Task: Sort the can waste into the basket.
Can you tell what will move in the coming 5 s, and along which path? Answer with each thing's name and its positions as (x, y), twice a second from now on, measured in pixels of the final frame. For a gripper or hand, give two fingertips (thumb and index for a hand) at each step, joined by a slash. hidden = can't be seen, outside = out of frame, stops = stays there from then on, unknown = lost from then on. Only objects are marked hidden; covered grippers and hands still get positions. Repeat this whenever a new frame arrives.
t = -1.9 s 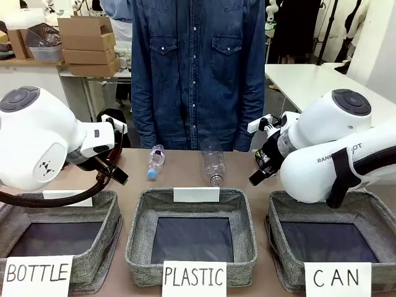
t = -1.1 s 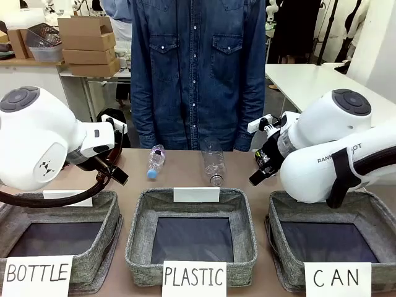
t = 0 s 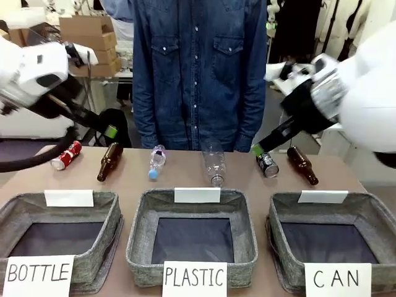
small plastic bottle with blue cap: (156, 161) (156, 161) (156, 161) (156, 161) (156, 161) (156, 161) (154, 163) (186, 95) (188, 14) (186, 69) (178, 209)
hand on the left: outside outside outside outside (166, 148)/(158, 153) (170, 139)/(163, 145) (165, 158)/(154, 162) (186, 80)/(185, 109) (173, 20)/(184, 18) (175, 67)/(184, 73) (186, 189)/(188, 203)
robot's left gripper: (112, 135)/(90, 123) (94, 124)/(73, 104) (74, 127)/(60, 119) outside outside outside outside (1, 103)/outside (9, 105)/outside (37, 130)/(15, 131) (54, 143)/(33, 144)
robot's right gripper: (274, 136)/(253, 149) (312, 96)/(284, 112) (315, 99)/(294, 99) (375, 82)/(386, 38) (385, 88)/outside stops

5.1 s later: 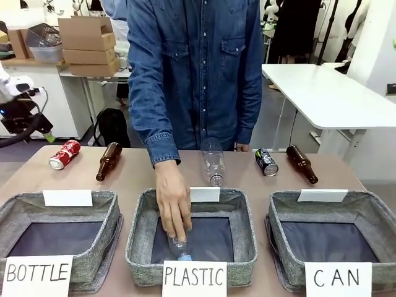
red soda can: (65, 155) (65, 155) (65, 155) (65, 155) (64, 155) (64, 155) (35, 145) (26, 155) (16, 163) (18, 167) (25, 168)
large clear plastic bottle: (213, 161) (213, 161) (213, 161) (213, 161) (213, 161) (213, 161) (213, 161) (204, 126) (196, 39) (196, 26) (193, 91)
hand on the left: (189, 213)/(189, 230) (192, 178)/(189, 187) (171, 127)/(171, 136) (154, 146)/(151, 155) (148, 150)/(145, 158) (158, 150)/(153, 158) (163, 150)/(158, 158) (161, 150)/(157, 159) (160, 150)/(156, 159) stops
hand on the right: (238, 150)/(242, 157) (236, 152)/(241, 159) (230, 152)/(234, 160) (223, 150)/(228, 157) (222, 150)/(226, 157) (225, 150)/(230, 155) (199, 139)/(217, 152) (199, 104)/(214, 128) (209, 42)/(188, 53) (213, 37)/(183, 45) (207, 92)/(192, 109)
robot's left gripper: (51, 141)/(31, 141) (69, 146)/(50, 146) (78, 152)/(58, 152) (75, 156)/(64, 156) (72, 157)/(61, 156) (71, 156)/(63, 156) (47, 147)/(38, 148) (30, 148)/(21, 149) (15, 168)/(14, 166) (23, 172)/(21, 169) (34, 172)/(33, 168)

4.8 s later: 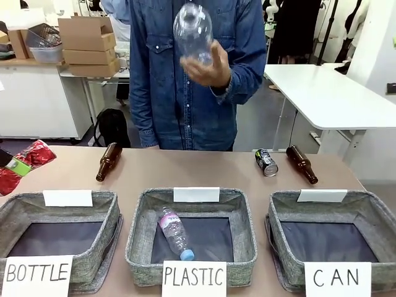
red soda can: (22, 168) (28, 167) (30, 167) (43, 164) (94, 161) (154, 162) (206, 167) (257, 172) (309, 176) (336, 198) (346, 231)
brown glass bottle: (109, 161) (109, 161) (109, 161) (109, 161) hidden hidden hidden hidden (118, 158) (131, 127) (154, 73)
small plastic bottle with blue cap: (175, 233) (175, 233) (163, 230) stops
large clear plastic bottle: (194, 35) (192, 176) (195, 235) (198, 235) stops
hand on the left: (159, 150)/(155, 159) (156, 149)/(152, 157) (155, 148)/(151, 156) outside outside outside outside outside (128, 152)/(116, 157) (138, 122)/(132, 126) (154, 72)/(159, 76)
hand on the right: (213, 45)/(184, 59) (196, 163)/(204, 183) (192, 216)/(212, 236) (208, 163)/(217, 174) (220, 144)/(224, 150) (224, 150)/(228, 155) (226, 150)/(230, 155) (228, 150)/(232, 155) (229, 150)/(234, 156) outside outside
robot's left gripper: (26, 172)/(24, 169) (37, 173)/(36, 168) (35, 173)/(35, 167) (43, 171)/(44, 165) (85, 164)/(86, 158) (197, 185)/(195, 174) (259, 179)/(254, 168) (271, 176)/(267, 164) (334, 186)/(329, 175) (335, 190)/(326, 167) (338, 192)/(329, 169)
robot's right gripper: (386, 88)/outside (386, 88)/outside (386, 88)/outside (386, 88)/outside outside outside outside outside outside stops

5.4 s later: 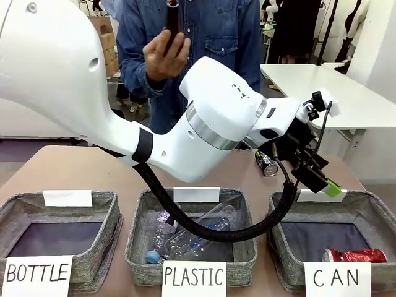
brown glass bottle: (172, 31) (71, 175) (38, 229) stops
brown glass bottle: hidden hidden (301, 163) (301, 163) (301, 163) (301, 163) (301, 163) (301, 163) (301, 163) (301, 163) (294, 147)
hand on the left: (166, 32)/(180, 35) (82, 164)/(67, 179) (53, 220)/(37, 239) outside (149, 147)/(145, 155) (149, 149)/(144, 156) (148, 150)/(144, 158) (163, 150)/(158, 159) (163, 150)/(158, 159) (161, 150)/(157, 159) (159, 149)/(155, 159)
hand on the right: outside (231, 150)/(236, 157) (228, 150)/(232, 156) (225, 150)/(230, 157) outside outside (223, 150)/(227, 157) (236, 151)/(241, 155) (268, 124)/(271, 134) (292, 165)/(309, 166) (285, 146)/(306, 148)
robot's left gripper: (337, 191)/(327, 165) (341, 189)/(331, 162) (326, 190)/(319, 162) (295, 180)/(289, 152) (279, 172)/(273, 145) (188, 108)/(178, 91) (98, 101)/(89, 109) (53, 77)/(50, 103) (47, 67)/(49, 97) stops
robot's right gripper: outside outside outside outside outside outside outside outside (342, 131)/(350, 88) stops

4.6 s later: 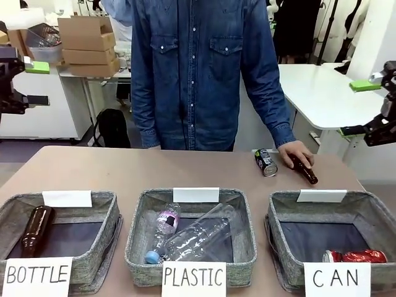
brown glass bottle: (301, 163) (293, 142) (210, 57) (199, 40) (165, 56) (132, 72) (97, 156) (67, 236) (64, 236) stops
hand on the left: (160, 150)/(156, 159) (159, 149)/(155, 158) (161, 147)/(156, 155) (172, 71)/(176, 91) (153, 77)/(155, 98) (135, 82)/(133, 106) (108, 159)/(90, 180) (89, 213)/(60, 230) (127, 111)/(123, 122) (147, 147)/(142, 154) (142, 150)/(137, 158)
hand on the right: (291, 166)/(309, 168) (283, 140)/(305, 143) (220, 55)/(199, 68) (205, 40)/(184, 45) (214, 89)/(205, 94) (223, 139)/(225, 144) (227, 148)/(231, 152) (228, 148)/(233, 151) (228, 151)/(233, 157) (221, 150)/(225, 157) (218, 151)/(223, 158)
robot's left gripper: (49, 70)/(49, 98) (49, 70)/(49, 98) (49, 70)/(49, 98) (49, 70)/(49, 98) (49, 70)/(49, 98) (49, 70)/(49, 98) (40, 75)/(39, 104) outside outside stops
robot's right gripper: (342, 131)/(350, 88) (342, 131)/(351, 88) (344, 138)/(346, 99) (379, 149)/(351, 133) (370, 147)/(344, 131) (332, 137)/(307, 130) (309, 146)/(285, 141) (286, 155)/(264, 151) (275, 163)/(253, 161) (272, 163)/(258, 161) (271, 163)/(261, 162)

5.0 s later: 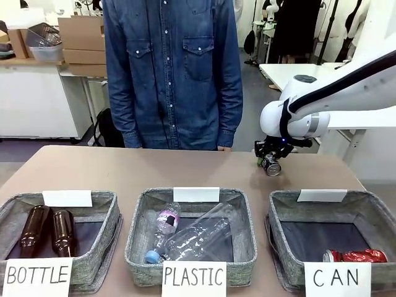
black soda can: (269, 163) (273, 159) (277, 155) (319, 162) (353, 173) (353, 200) (336, 215) (318, 229) (306, 238) stops
hand on the left: (142, 150)/(137, 158) (151, 151)/(146, 159) (160, 151)/(155, 160) outside outside outside outside outside outside outside outside
hand on the right: (218, 151)/(223, 158) (224, 152)/(229, 160) (230, 153)/(234, 161) outside outside outside outside outside outside outside outside
robot's left gripper: outside outside (23, 123)/(21, 156) (61, 142)/(55, 172) (70, 143)/(63, 171) stops
robot's right gripper: (271, 163)/(261, 162) (271, 163)/(261, 162) (277, 157)/(266, 157) (320, 143)/(306, 142) (348, 177)/(331, 175) (352, 198)/(336, 197) (362, 197)/(331, 194) (363, 198)/(330, 195) (356, 195)/(324, 189) (317, 149)/(310, 119) (316, 151)/(309, 121)

